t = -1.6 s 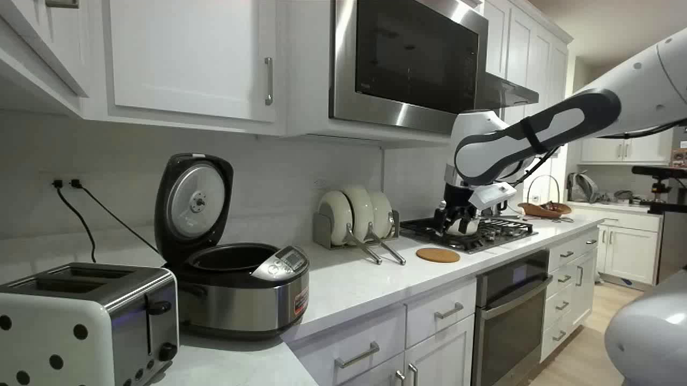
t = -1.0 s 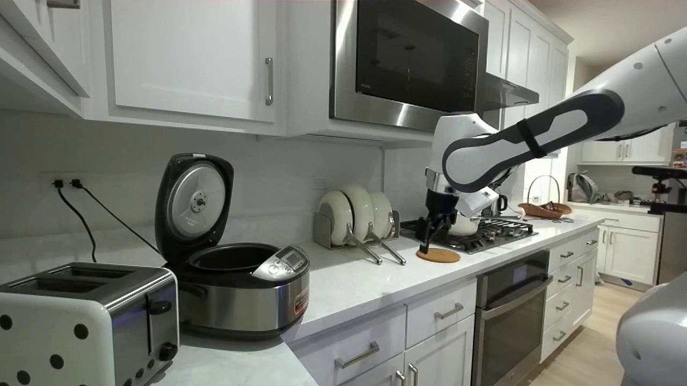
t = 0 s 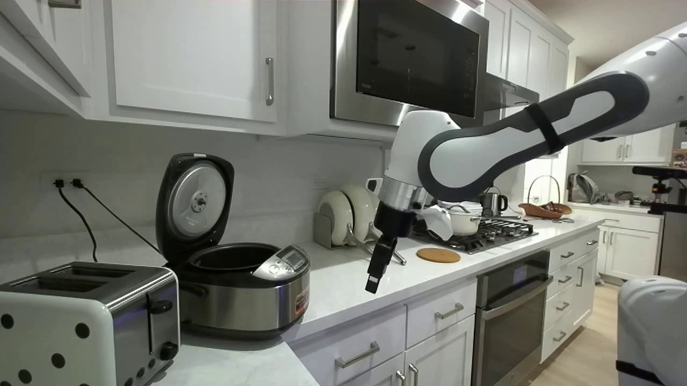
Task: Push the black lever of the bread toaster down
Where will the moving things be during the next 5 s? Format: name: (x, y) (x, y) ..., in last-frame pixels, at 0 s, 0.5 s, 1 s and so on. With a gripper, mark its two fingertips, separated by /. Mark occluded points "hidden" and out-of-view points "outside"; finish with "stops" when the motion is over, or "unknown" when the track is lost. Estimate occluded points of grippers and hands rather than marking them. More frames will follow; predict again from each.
gripper: (378, 272)/(370, 290) (350, 286)/(344, 310) (310, 277)/(302, 304) (261, 270)/(246, 299) (227, 267)/(203, 295) (198, 272)/(177, 291) (177, 279)/(172, 282) (167, 292)/(167, 292) (160, 300)/(160, 300) (157, 300)/(156, 300) (159, 308)/(158, 308)

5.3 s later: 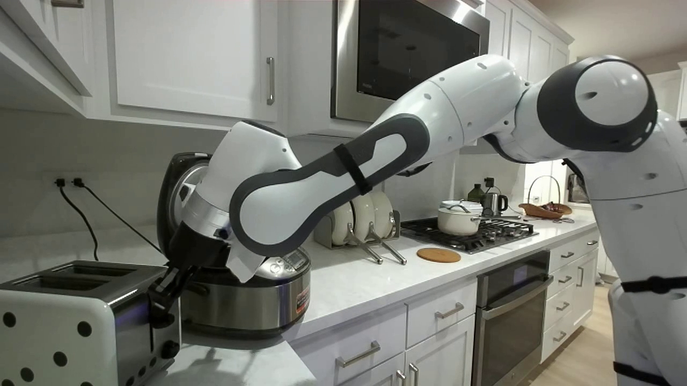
black toaster lever: (161, 321) (162, 331) (162, 336) (162, 341) (162, 341) (162, 342) (162, 342) (162, 342) (162, 341) (162, 309) (162, 307)
gripper: (158, 312)/(158, 313) (158, 323)/(158, 323) (158, 331)/(158, 331) (158, 335)/(157, 336) (157, 337)/(157, 337) (157, 338)/(156, 338) (157, 337)/(156, 337) (157, 337)/(156, 337) (172, 321)/(157, 341) (180, 306)/(151, 343) (179, 300)/(150, 337)

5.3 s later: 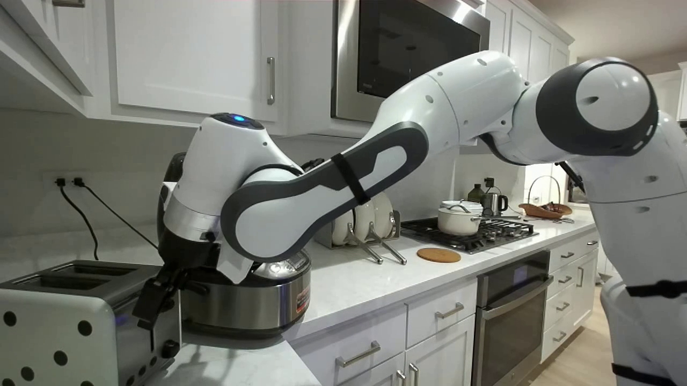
black toaster lever: (162, 306) (162, 306) (162, 306) (162, 306) (162, 311) (162, 320) (162, 333) (162, 338) (162, 342) stops
gripper: (177, 288)/(147, 324) (166, 270)/(142, 295) (157, 278)/(152, 283) (161, 285)/(161, 286) (164, 301)/(164, 301) (165, 310)/(165, 310) (166, 324)/(166, 324) (167, 333)/(167, 333) (166, 334)/(166, 334) (166, 339)/(166, 339) (170, 343)/(170, 344)

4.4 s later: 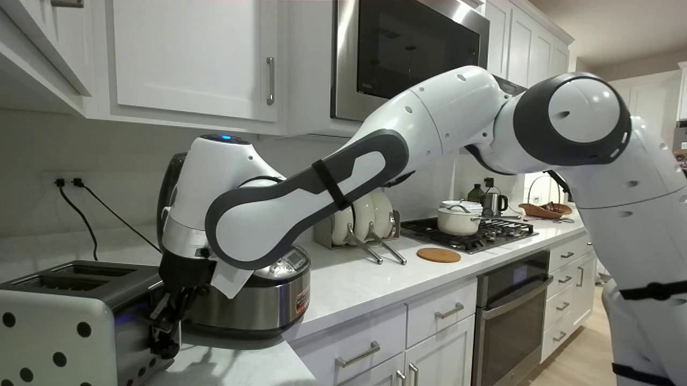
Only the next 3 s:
gripper: (166, 336)/(166, 337) (170, 343)/(169, 343) (170, 336)/(154, 355) (172, 316)/(139, 357) (200, 271)/(174, 307) (237, 239)/(213, 268) (270, 217)/(245, 235)

